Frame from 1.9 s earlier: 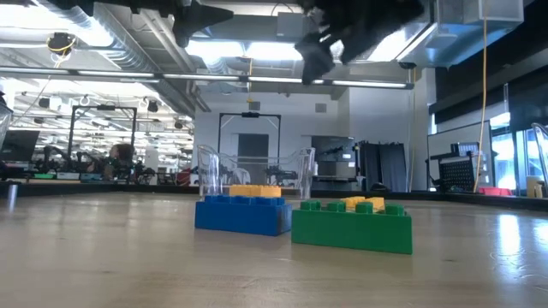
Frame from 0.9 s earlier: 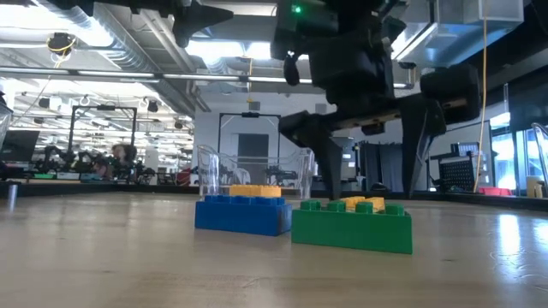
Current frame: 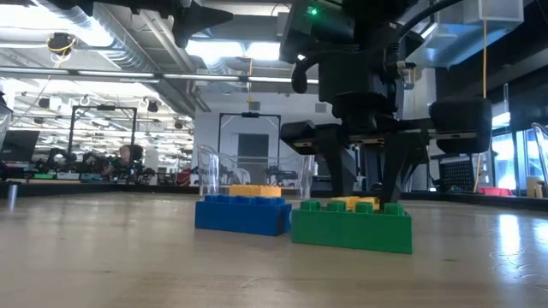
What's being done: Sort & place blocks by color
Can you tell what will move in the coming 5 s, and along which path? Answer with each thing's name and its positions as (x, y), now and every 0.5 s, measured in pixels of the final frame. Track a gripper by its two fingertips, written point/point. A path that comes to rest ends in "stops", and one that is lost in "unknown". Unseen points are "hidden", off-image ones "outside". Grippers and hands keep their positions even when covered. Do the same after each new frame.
yellow toy block: (355, 208) (368, 194) (321, 113) (289, 31) (279, 43) (274, 78) (274, 132) (281, 180) (290, 192) stops
robot's right gripper: (386, 228)/(354, 226) (402, 206)/(383, 207) (337, 127)/(335, 136) (283, 25)/(284, 39) (282, 23)/(283, 37) (276, 51)/(282, 61) (278, 148)/(287, 150) (276, 153)/(289, 156) (289, 128)/(304, 134) (312, 40)/(314, 74) outside/(306, 29)

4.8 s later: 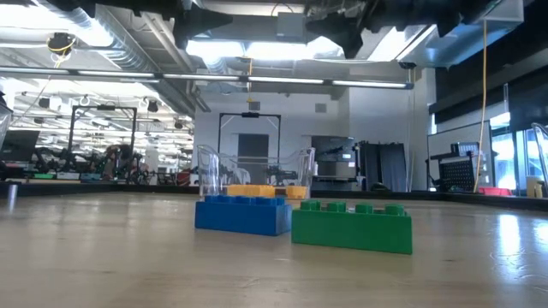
blue toy block: (243, 215) (243, 215) (243, 215) (243, 215) (243, 215) (243, 215) (232, 183) (214, 93) (215, 21) hidden hidden
robot's left gripper: (234, 19)/outside (234, 19)/outside (245, 37)/(243, 6) (253, 122)/(232, 110) (249, 192)/(219, 195) (244, 226)/(217, 239) (215, 205)/(205, 207) (214, 101)/(215, 94) (215, 32)/(216, 19) outside outside
robot's right gripper: outside/(307, 28) outside/(306, 29) outside/(306, 28) outside/(315, 21) outside/(318, 26) outside/(318, 26) outside/(318, 27) (316, 15)/(318, 43) (315, 11)/(315, 42) (314, 18)/(316, 46) (315, 23)/(317, 52)

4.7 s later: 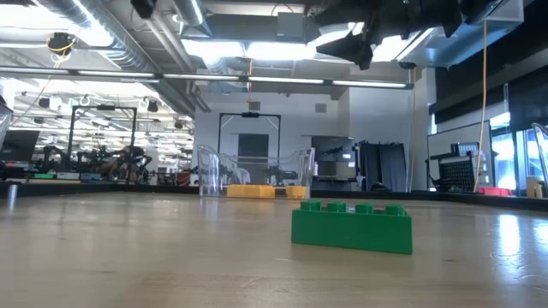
robot's left gripper: outside outside outside outside outside outside (235, 1)/outside outside outside outside (233, 4)/outside
robot's right gripper: (315, 23)/(317, 50) (314, 24)/(317, 53) (319, 47)/(324, 72) (324, 60)/(329, 81) (324, 59)/(328, 81) (320, 26)/(318, 56) outside/(313, 30) outside/(313, 29) outside/(322, 26) (370, 36)/(359, 80) (349, 96)/(346, 129)

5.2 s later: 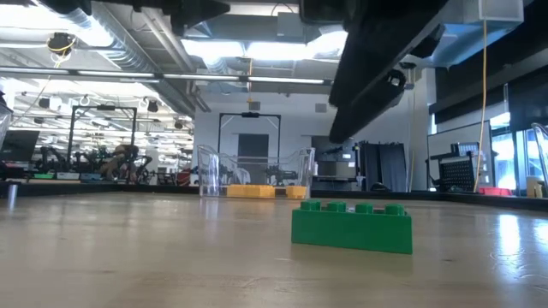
green toy block: (352, 227) (352, 227) (355, 223) (373, 204) (427, 111) (381, 6) (342, 7) (338, 6) (342, 3) (348, 2) hidden
robot's left gripper: (231, 7)/outside (230, 9)/outside (229, 11)/outside (229, 11)/outside (229, 12)/outside (234, 1)/outside (234, 5)/outside (234, 10)/outside (233, 8)/outside outside (233, 6)/outside
robot's right gripper: (336, 109)/(336, 141) (373, 201)/(364, 205) (377, 250)/(360, 234) (410, 239)/(388, 226) (455, 123)/(446, 130) (376, 6)/(379, 21) (334, 3)/(335, 20) (332, 0)/(330, 17) outside/(330, 15) outside/(360, 10) outside

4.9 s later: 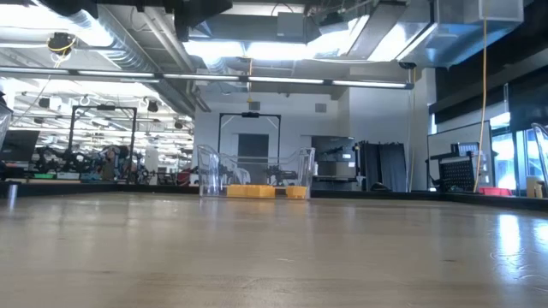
robot's left gripper: (233, 4)/outside (232, 10)/outside (232, 10)/outside (232, 10)/outside (232, 10)/outside (234, 6)/outside outside outside outside outside (145, 20)/(145, 20)
robot's right gripper: outside outside outside outside outside outside/(365, 45) outside/(316, 5) stops

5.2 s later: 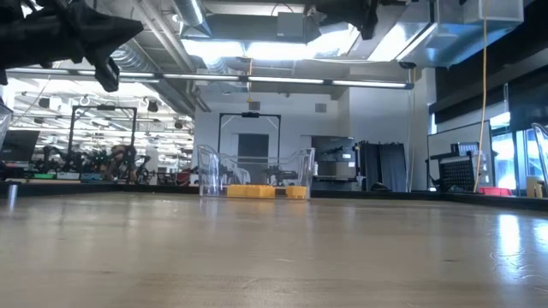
robot's left gripper: (144, 27)/(144, 27) (140, 49)/(140, 49) (140, 78)/(140, 78) stops
robot's right gripper: outside/(316, 10) outside/(317, 11) outside/(317, 12) outside/(323, 18) outside (441, 15)/(441, 15) (441, 24)/(441, 24) (432, 78)/(432, 78) stops

